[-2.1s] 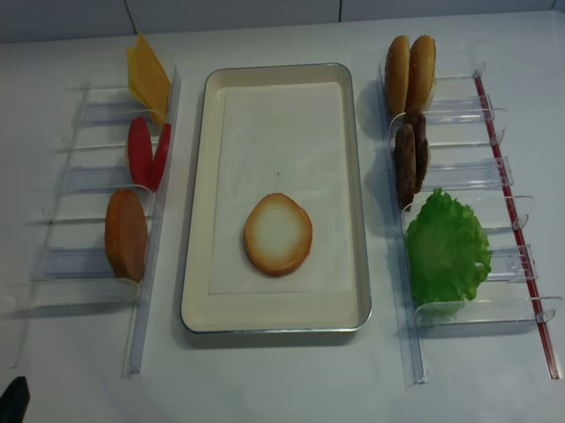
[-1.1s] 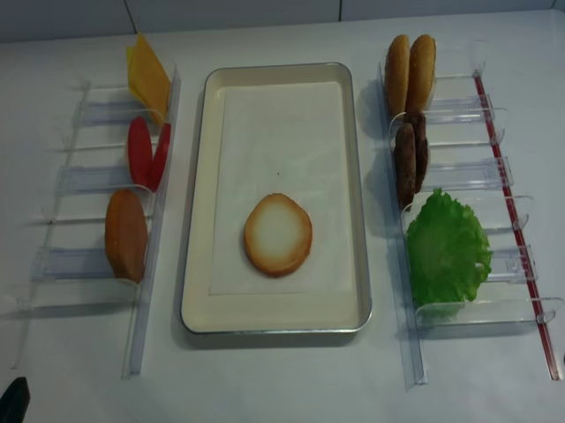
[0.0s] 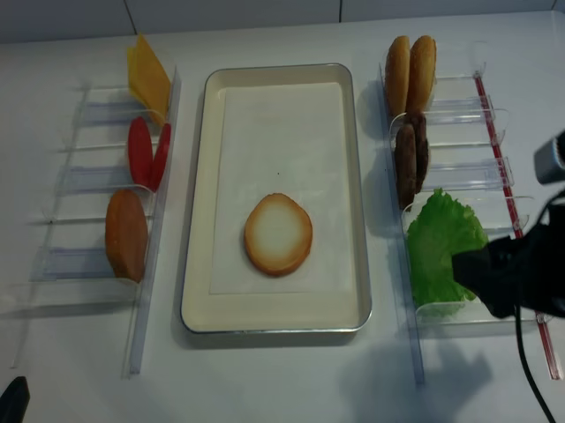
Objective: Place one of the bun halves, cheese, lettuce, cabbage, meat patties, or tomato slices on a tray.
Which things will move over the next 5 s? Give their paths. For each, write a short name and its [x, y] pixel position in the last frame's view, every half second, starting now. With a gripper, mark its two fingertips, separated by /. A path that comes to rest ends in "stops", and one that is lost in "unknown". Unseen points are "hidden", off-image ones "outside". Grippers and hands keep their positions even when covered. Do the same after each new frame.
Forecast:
round green lettuce leaf: [444, 249] [444, 249] [443, 249] [442, 249] [442, 249] [441, 244] [440, 239] [434, 218] [354, 223] [251, 212] [241, 222]
right gripper: [454, 262]/[458, 276] [435, 232]/[440, 249] [433, 233]/[440, 250] [433, 244]/[440, 258] [444, 241]/[446, 252] [450, 237]/[452, 247] [456, 234]/[457, 242] [452, 212]/[453, 220] [363, 216]/[366, 224] [233, 199]/[237, 206] [219, 200]/[226, 208]

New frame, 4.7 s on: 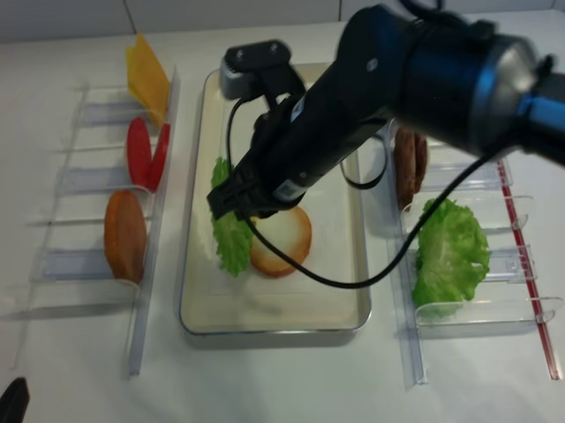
round green lettuce leaf: [232, 217] [247, 226] [261, 232] [268, 230] [271, 231] stops
right gripper: [211, 200]/[218, 208] [226, 201]/[233, 207] [239, 201]/[246, 207] [246, 203]/[253, 209] [248, 215]/[265, 224] [255, 220]/[278, 236] [274, 189]/[295, 206] [352, 142]/[376, 166] [428, 167]/[454, 201] [469, 220]/[488, 250] [500, 268]/[506, 287]

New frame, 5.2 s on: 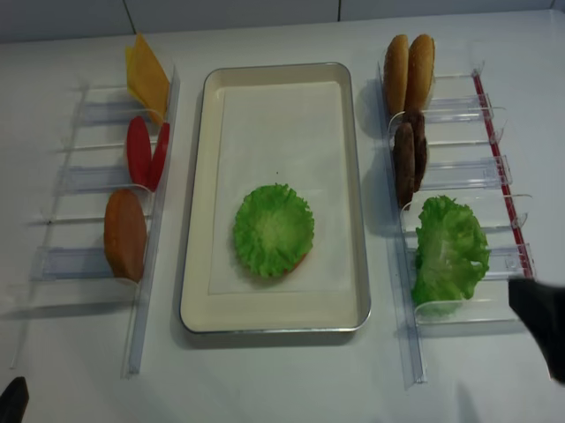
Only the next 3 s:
right gripper: [510, 284]/[512, 300] [553, 343]/[555, 355] [562, 357]/[563, 367] stops

